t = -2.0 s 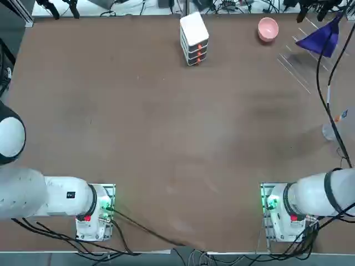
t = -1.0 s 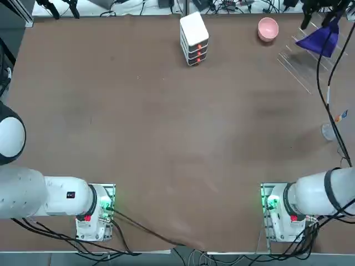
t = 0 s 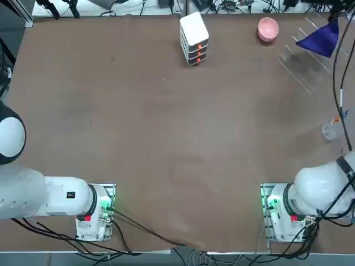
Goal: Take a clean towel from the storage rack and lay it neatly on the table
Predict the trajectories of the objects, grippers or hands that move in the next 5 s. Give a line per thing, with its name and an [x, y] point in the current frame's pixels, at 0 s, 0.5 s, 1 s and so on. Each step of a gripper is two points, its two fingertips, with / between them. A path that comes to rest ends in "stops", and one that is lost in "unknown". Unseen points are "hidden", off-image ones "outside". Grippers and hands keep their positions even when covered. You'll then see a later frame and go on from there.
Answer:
purple towel: [322, 40] [322, 40] [322, 40] [322, 40] [322, 40] [321, 40] [319, 41] [305, 51] [278, 62] [262, 74] [252, 85]
right gripper: [329, 22]/[336, 20] [332, 23]/[336, 23] [331, 26]/[334, 27] [332, 27]/[334, 28] [333, 25]/[335, 25] [332, 23]/[334, 23] [331, 17]/[334, 18] [316, 25]/[319, 25] [287, 37]/[290, 37] [270, 50]/[273, 51] [260, 62]/[262, 63]

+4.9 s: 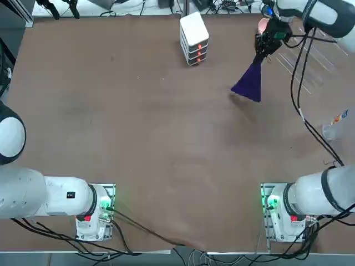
purple towel: [250, 84] [257, 87] [261, 89] stops
right gripper: [257, 60]/[260, 61] [268, 69]/[271, 71] [271, 76]/[273, 78] [267, 75]/[271, 77] [279, 64]/[291, 64] [275, 65]/[287, 66] [274, 74]/[283, 74] [274, 75]/[281, 75] [274, 75]/[278, 76] [275, 76]/[277, 76] [271, 78]/[273, 79]

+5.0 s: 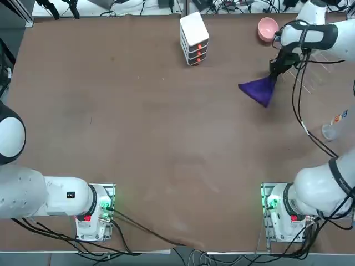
purple towel: [260, 89] [259, 91] [256, 95] [255, 96] [256, 100] stops
right gripper: [271, 78]/[273, 79] [262, 89]/[264, 90] [258, 104]/[260, 105] [254, 106]/[259, 106] [249, 98]/[260, 99] [245, 85]/[257, 87] [243, 86]/[255, 86] [241, 86]/[252, 85] [239, 87]/[250, 85] stops

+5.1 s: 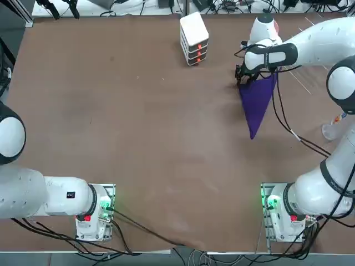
purple towel: [256, 100] [256, 100] [256, 100] [256, 100] [256, 100] [257, 100] [257, 100] [258, 101] [263, 104] [265, 107] [265, 108]
right gripper: [238, 86]/[248, 85] [239, 88]/[248, 88] [239, 90]/[248, 90] [240, 90]/[248, 91] [243, 89]/[246, 89] [246, 87]/[248, 88] [255, 91]/[257, 91] [275, 102]/[277, 102] [286, 112]/[289, 112] [288, 116]/[293, 115] [284, 106]/[298, 104]

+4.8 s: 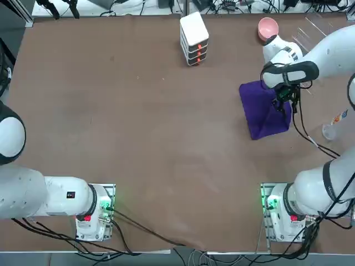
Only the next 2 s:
right gripper: [284, 115]/[295, 113] [285, 98]/[301, 94] [285, 61]/[303, 61] [288, 40]/[306, 42] [297, 23]/[317, 24]

